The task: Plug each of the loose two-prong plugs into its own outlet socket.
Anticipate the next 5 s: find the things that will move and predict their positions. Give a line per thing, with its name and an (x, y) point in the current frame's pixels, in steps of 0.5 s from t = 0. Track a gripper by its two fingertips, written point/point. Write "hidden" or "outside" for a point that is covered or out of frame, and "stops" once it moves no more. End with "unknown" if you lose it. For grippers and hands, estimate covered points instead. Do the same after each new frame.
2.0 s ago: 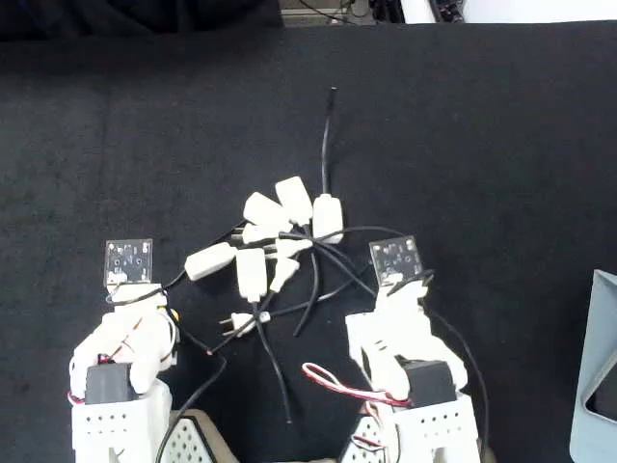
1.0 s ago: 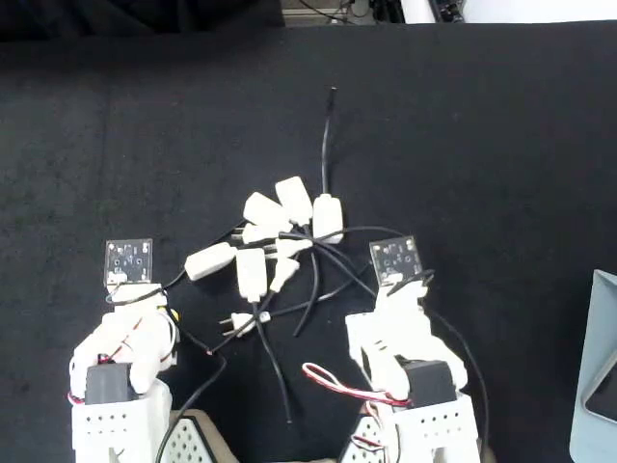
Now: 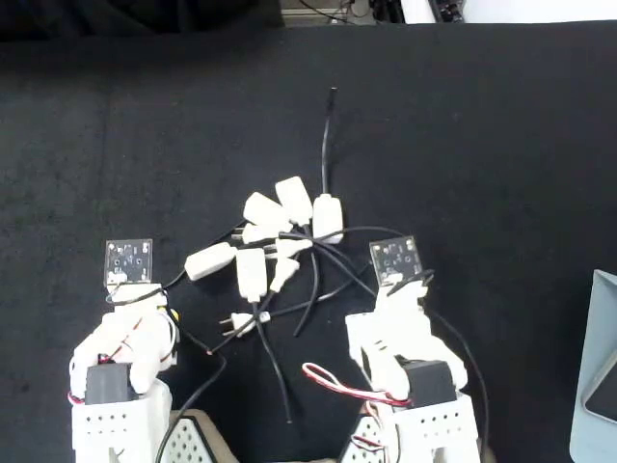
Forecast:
left gripper: (154, 311)/(164, 313) (154, 311)/(164, 313) (154, 311)/(164, 313) (136, 312)/(145, 312) (117, 313)/(127, 312) (110, 313)/(120, 312) stops
right gripper: (375, 294)/(384, 292) (375, 294)/(384, 292) (375, 294)/(384, 292) (375, 272)/(384, 270) (376, 249)/(384, 247) (360, 234)/(369, 232) (314, 230)/(325, 225) (286, 231)/(304, 225) (286, 240)/(310, 234) (283, 252)/(309, 236) (281, 252)/(308, 235)

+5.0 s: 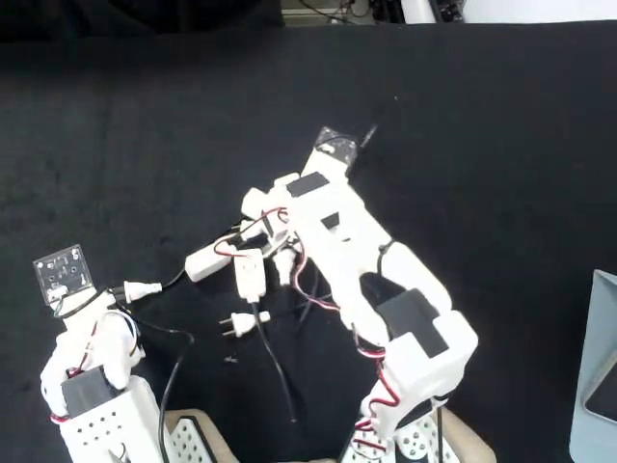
white two-prong plug with black cord: hidden (281, 242) (280, 242) (296, 250) (322, 266) (400, 281) (419, 297) (406, 301) (393, 305) (385, 308) (386, 311)
white two-prong plug with black cord: (255, 229) (255, 227) (253, 225) (251, 224) (252, 226) (271, 224) (278, 246) stops
white two-prong plug with black cord: (284, 264) (285, 270) (286, 272) (293, 275) (300, 275) stops
right gripper: (281, 252)/(308, 235) (283, 251)/(299, 233) (285, 249)/(290, 232) (294, 250)/(303, 240) (315, 259)/(330, 255) (392, 274)/(408, 272) (412, 290)/(427, 290) (399, 292)/(414, 293) (386, 293)/(401, 295) (378, 296)/(394, 298) (379, 299)/(396, 301)

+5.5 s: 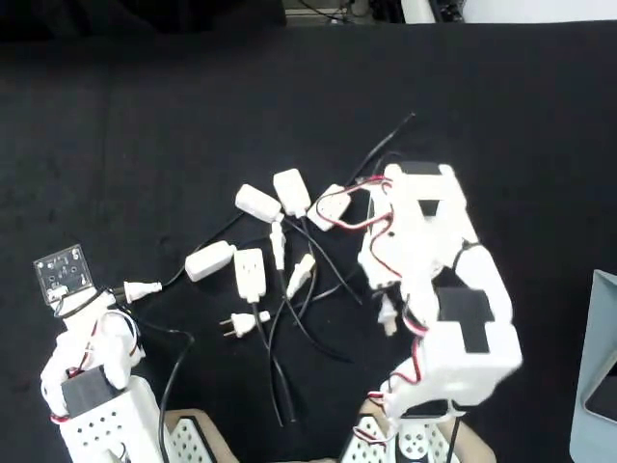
white two-prong plug with black cord: (388, 313) (398, 277) (337, 241) (271, 261) (246, 286) (247, 284) (273, 274) (282, 268) (290, 262) stops
left gripper: (110, 313)/(120, 312) (100, 293)/(111, 289) (90, 227)/(103, 221) (145, 200)/(158, 195) (214, 225)/(226, 229) (222, 245)/(235, 251) (152, 224)/(168, 226) (172, 236)/(192, 250) (193, 248)/(217, 275) (197, 248)/(220, 270) (186, 242)/(207, 256)
right gripper: (380, 303)/(397, 305) (389, 272)/(406, 272) (327, 245)/(345, 238) (260, 265)/(277, 253) (235, 287)/(251, 273) (240, 288)/(256, 274) (259, 276)/(277, 264) (269, 270)/(286, 259) (279, 264)/(296, 254) stops

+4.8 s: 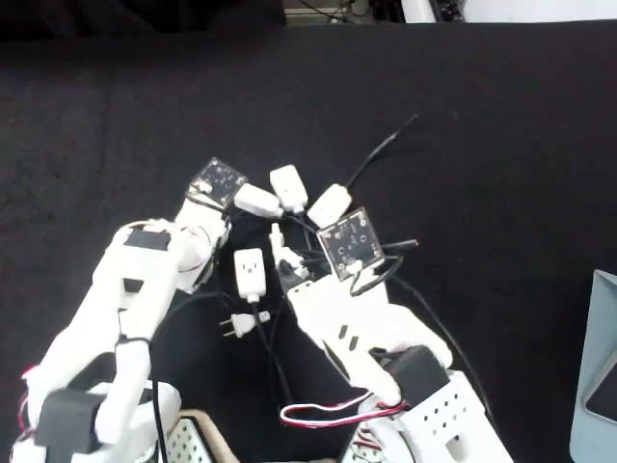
white outlet socket with black cord: (208, 252) hidden hidden hidden (148, 228) (148, 228) (148, 228) (157, 221) (156, 221) (153, 221) (147, 220)
left gripper: (198, 246)/(218, 262) (164, 237)/(187, 247) (121, 232)/(144, 237) (122, 226)/(142, 232) (124, 219)/(140, 228) (131, 215)/(148, 231) (141, 212)/(161, 239) (145, 214)/(167, 231) (142, 214)/(171, 236) (139, 213)/(171, 240) (132, 214)/(158, 235)

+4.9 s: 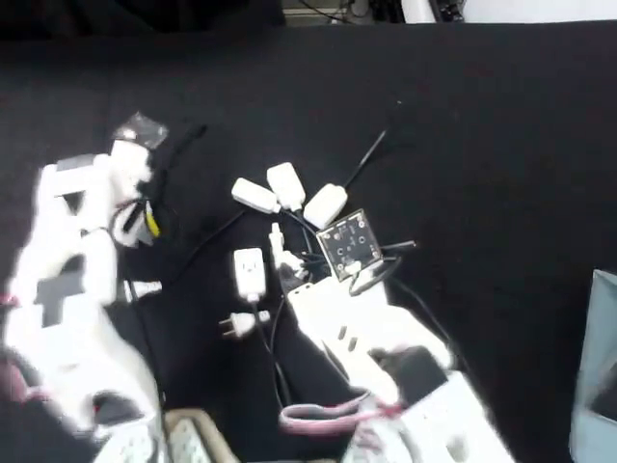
white two-prong plug with black cord: (292, 262) (292, 262) (292, 262) (292, 262) (292, 262) (292, 262) (292, 262) (292, 262) (291, 262) (239, 244) hidden
white outlet socket with black cord: (148, 220) (148, 220) (164, 226) (178, 234) (163, 231) (163, 228) (173, 224) (188, 226) (188, 228) (188, 228) hidden
left gripper: (132, 214)/(158, 234) (135, 213)/(159, 233) (152, 218)/(174, 236) (165, 223)/(188, 245) (150, 216)/(172, 237) (151, 213)/(173, 232) (163, 214)/(187, 232) (183, 212)/(210, 234) (148, 194)/(174, 213) (111, 217)/(132, 224) (86, 242)/(105, 244)
right gripper: (281, 264)/(298, 255) (281, 264)/(298, 255) (281, 264)/(298, 255) (281, 264)/(298, 255) (281, 264)/(298, 255) (281, 264)/(298, 255) (281, 264)/(298, 255) (281, 264)/(298, 255) (281, 264)/(297, 254) (229, 249)/(245, 237) (194, 242)/(209, 230)

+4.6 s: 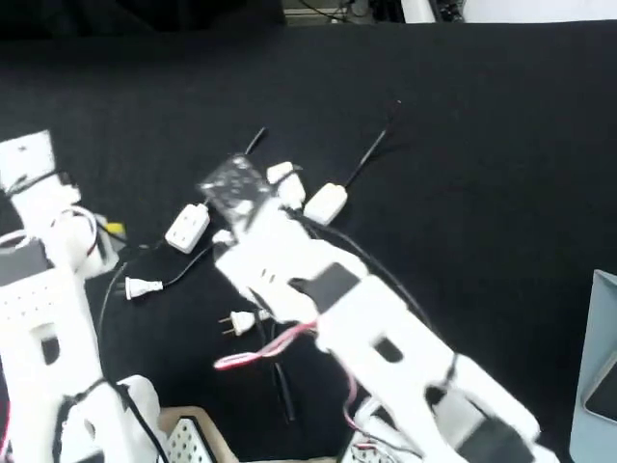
white two-prong plug with black cord: (227, 239) hidden hidden hidden hidden hidden hidden hidden hidden hidden (178, 233)
left gripper: (104, 224)/(124, 229) (81, 247)/(100, 248) (67, 260)/(86, 259) (67, 260)/(86, 259) (67, 260)/(86, 259) (67, 261)/(86, 260) (67, 261)/(87, 260) (67, 261)/(87, 260) (67, 261)/(87, 260) (89, 254)/(108, 256) (119, 251)/(138, 256)
right gripper: (216, 245)/(232, 232) (189, 241)/(203, 229) (174, 240)/(187, 227) (177, 240)/(190, 228) (177, 239)/(190, 227) (177, 240)/(190, 227) (176, 239)/(189, 227) (175, 239)/(188, 227) (175, 240)/(189, 227) (170, 239)/(193, 220) (223, 220)/(248, 200)

